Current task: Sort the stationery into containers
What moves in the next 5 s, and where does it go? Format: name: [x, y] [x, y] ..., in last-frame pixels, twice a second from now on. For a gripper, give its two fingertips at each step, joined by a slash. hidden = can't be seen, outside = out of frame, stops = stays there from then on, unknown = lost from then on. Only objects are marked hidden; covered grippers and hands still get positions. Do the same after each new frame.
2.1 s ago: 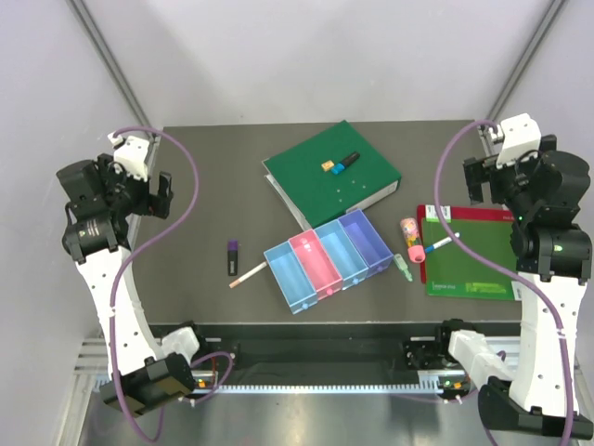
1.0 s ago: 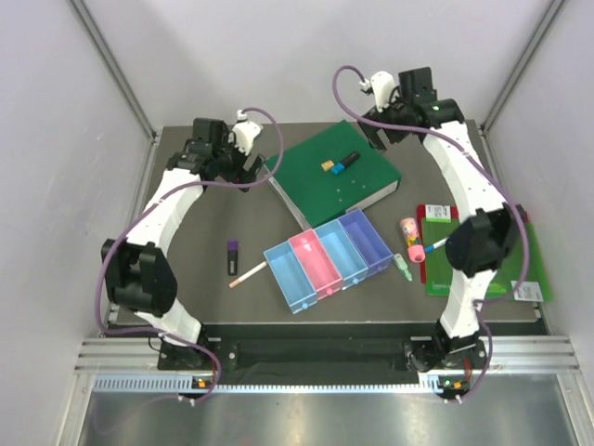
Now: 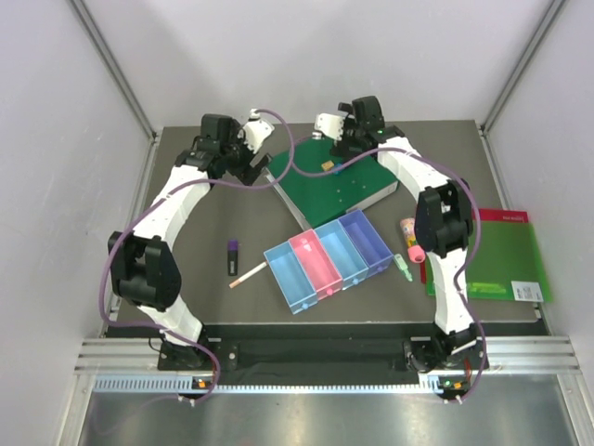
black highlighter with blue cap: [345, 163] [346, 165] [347, 175] [348, 182] [345, 181] [342, 183] hidden hidden hidden hidden [284, 222]
robot's left gripper: [237, 150]/[259, 173] [235, 153]/[256, 176] [234, 154]/[256, 177] [234, 154]/[256, 177] [233, 158]/[255, 181] [232, 159]/[254, 182] [229, 158]/[251, 182] [225, 165]/[247, 189] [219, 164]/[243, 187] [204, 166]/[230, 186] [200, 167]/[227, 187]
robot's right gripper: [349, 148]/[355, 118] [342, 155]/[350, 127] [348, 166]/[358, 137] [350, 175]/[362, 147] [345, 167]/[358, 139] [342, 175]/[354, 147] [331, 189]/[343, 160] [326, 186]/[338, 157] [318, 184]/[331, 156] [298, 200]/[309, 171] [308, 184]/[323, 157]

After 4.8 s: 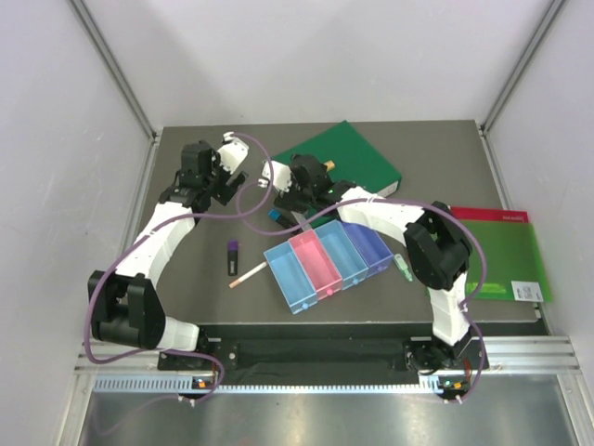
green ring binder: [332, 175] [332, 175] [332, 175] [332, 175] [332, 175] [332, 175] [332, 175] [332, 174] [327, 173] [322, 172] [317, 170]
robot's right gripper: [297, 198]/[309, 169] [335, 152]/[355, 128] [327, 159]/[347, 141] [323, 181]/[339, 167] [319, 175]/[334, 163] [320, 174]/[329, 165] [319, 170]/[327, 163] [320, 170]/[326, 165] [342, 196]/[348, 190] [360, 227]/[365, 221] [357, 229]/[370, 214]

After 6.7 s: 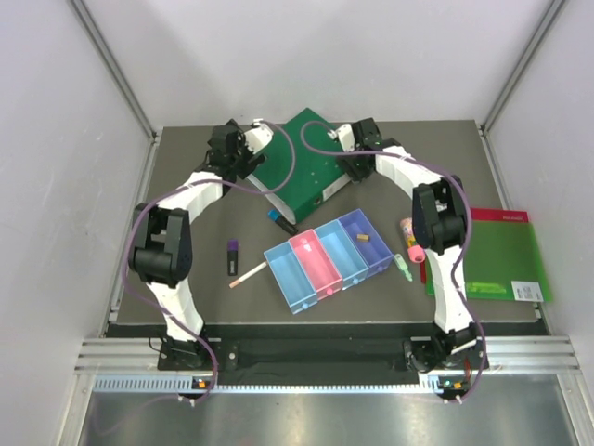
green ring binder: [301, 165] [291, 164] [282, 163] [272, 162] [262, 160] [253, 159] [243, 158] [234, 157] [224, 156] [214, 154] [205, 153]
robot's left gripper: [224, 139]/[245, 160] [210, 134]/[236, 156] [213, 150]/[237, 172] [241, 167]/[261, 191] [254, 177]/[269, 200] [222, 164]/[237, 187] [232, 162]/[248, 188] [296, 137]/[307, 166] [316, 153]/[323, 179] [292, 147]/[299, 172] [237, 148]/[248, 172]
robot's right gripper: [353, 180]/[367, 168] [340, 184]/[353, 172] [331, 187]/[344, 176] [347, 153]/[365, 141] [394, 126]/[416, 117] [394, 127]/[416, 118] [394, 129]/[416, 119] [404, 131]/[426, 122] [439, 136]/[463, 130] [440, 131]/[465, 126] [433, 132]/[457, 126]

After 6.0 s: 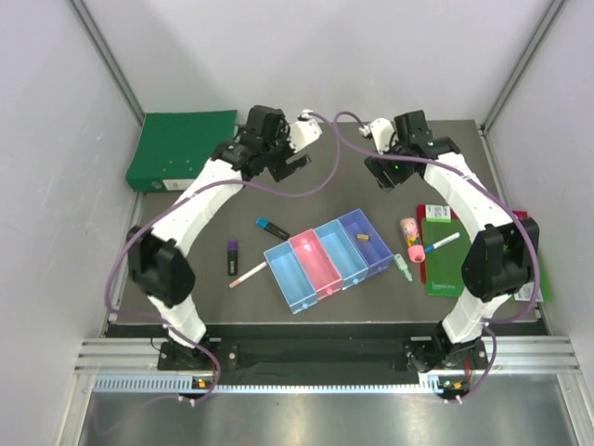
small orange eraser: [363, 237] [363, 237] [363, 237] [363, 237] [363, 237] [363, 237] [363, 237] [363, 234] [365, 229] [369, 216] [373, 205]
blue, pink and purple organizer tray: [329, 260] [329, 260] [329, 260] [329, 260] [329, 260] [329, 260] [329, 260] [329, 257] [331, 251] [334, 237] [338, 226]
robot's left gripper: [267, 137]/[285, 165] [241, 221]/[264, 237] [250, 243]/[271, 254] [262, 243]/[276, 255] [267, 246]/[275, 256] [270, 247]/[275, 253] [273, 251]/[275, 254] [275, 254]/[275, 254] [277, 244]/[277, 244] [280, 225]/[280, 225] [285, 216]/[285, 216]
robot's right gripper: [381, 185]/[397, 171] [382, 203]/[397, 190] [379, 205]/[394, 192] [378, 209]/[392, 198] [377, 225]/[389, 216] [365, 230]/[374, 222] [366, 228]/[370, 224] [367, 223]/[368, 223] [371, 220]/[372, 219] [376, 204]/[377, 203] [381, 196]/[382, 195]

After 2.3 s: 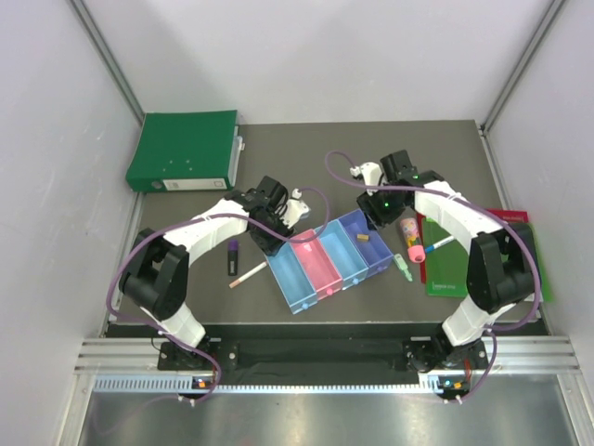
small orange eraser: [363, 237] [363, 237] [363, 237] [364, 232] [366, 223] [371, 210] [374, 201] [375, 195] [371, 198] stops
blue, pink and purple organizer tray: [329, 260] [329, 260] [329, 260] [330, 254] [332, 244] [336, 231] [339, 222] [340, 215] [334, 209] [328, 203] [326, 201]
robot's left gripper: [268, 245]/[276, 255] [272, 249]/[275, 254] [274, 252]/[275, 253] [275, 252]/[275, 252] [278, 233]/[278, 233] [282, 222]/[283, 222] [287, 212]/[287, 212] [287, 201]/[288, 202] [283, 183]/[286, 192] [282, 166]/[287, 179] [275, 155]/[285, 175]
robot's right gripper: [370, 228]/[381, 219] [365, 229]/[372, 223] [367, 226]/[369, 225] [368, 223]/[369, 222] [373, 208]/[374, 208] [379, 202]/[379, 201] [382, 194]/[383, 193] [381, 185]/[382, 184] [375, 188]/[378, 186] [368, 192]/[378, 186] [368, 189]/[380, 181]

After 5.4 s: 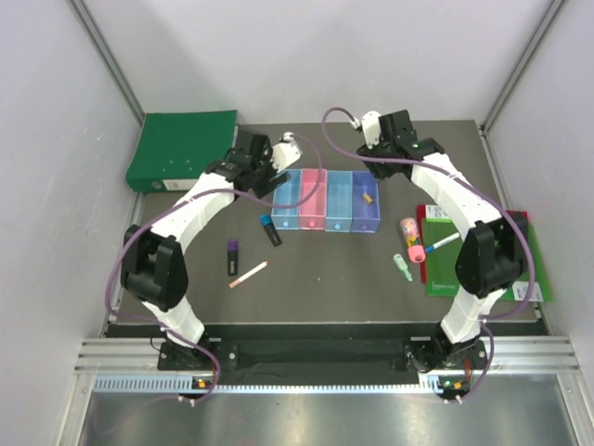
black highlighter with blue cap: [270, 230] [270, 230] [270, 230] [270, 230] [270, 231] [271, 238] [272, 254] [274, 267] stops
robot's left gripper: [251, 163]/[266, 185] [250, 204]/[260, 226] [254, 198]/[257, 224] [261, 205]/[253, 230] [266, 218]/[254, 242] [270, 219]/[257, 242] [274, 235]/[257, 258] [275, 249]/[258, 272] [277, 210]/[270, 240] [253, 266]/[249, 293] [253, 268]/[253, 286]
robot's right gripper: [374, 173]/[387, 164] [383, 171]/[396, 160] [384, 180]/[398, 169] [386, 179]/[400, 168] [387, 179]/[400, 168] [387, 179]/[400, 168] [387, 179]/[400, 168] [388, 177]/[402, 166] [391, 174]/[406, 163] stops

